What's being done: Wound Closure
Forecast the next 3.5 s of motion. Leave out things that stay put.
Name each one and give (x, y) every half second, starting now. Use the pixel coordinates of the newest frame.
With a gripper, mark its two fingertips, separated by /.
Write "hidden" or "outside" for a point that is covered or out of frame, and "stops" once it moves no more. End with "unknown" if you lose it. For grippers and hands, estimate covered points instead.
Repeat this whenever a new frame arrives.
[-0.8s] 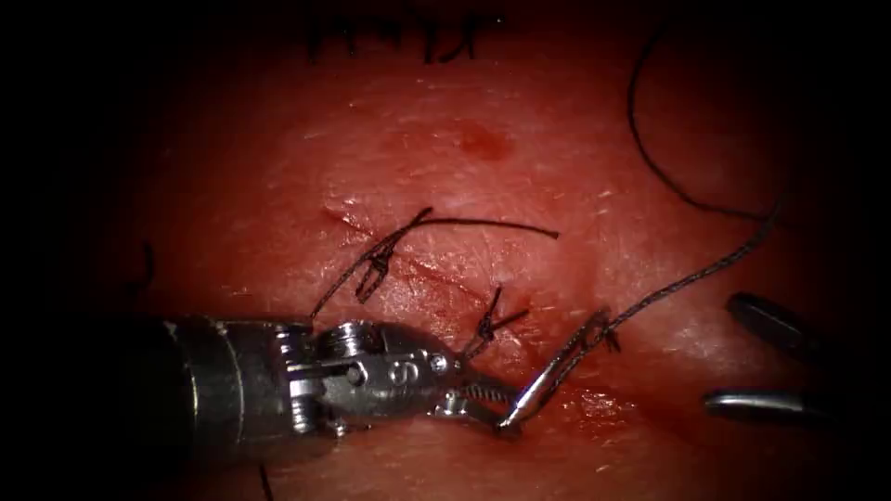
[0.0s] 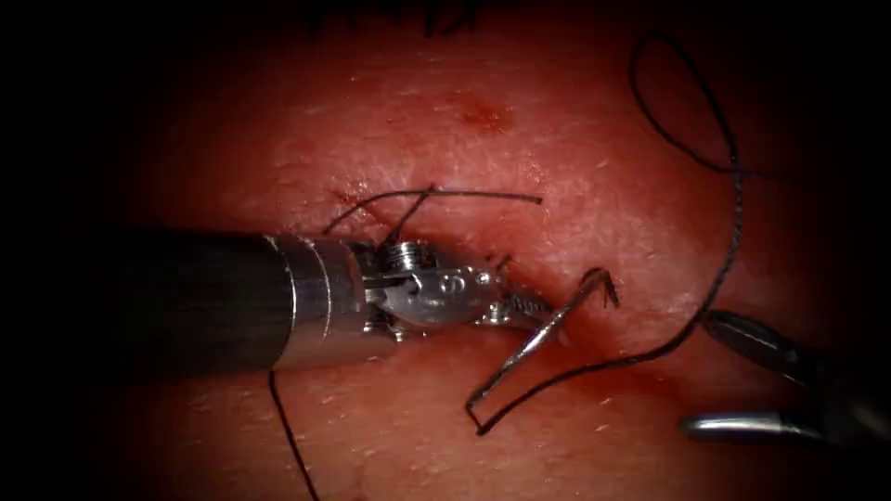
curved needle with black suture: (542, 335) (555, 340) (560, 338) stops
left gripper: (551, 310)/(560, 335) (489, 180)/(496, 287) (381, 182)/(377, 306) (391, 185)/(387, 309) (389, 182)/(387, 308) (390, 181)/(388, 306) stops
right gripper: (704, 320)/(682, 426) (716, 223)/(697, 340) (646, 160)/(622, 289) (638, 153)/(617, 283) (640, 156)/(621, 286) stops

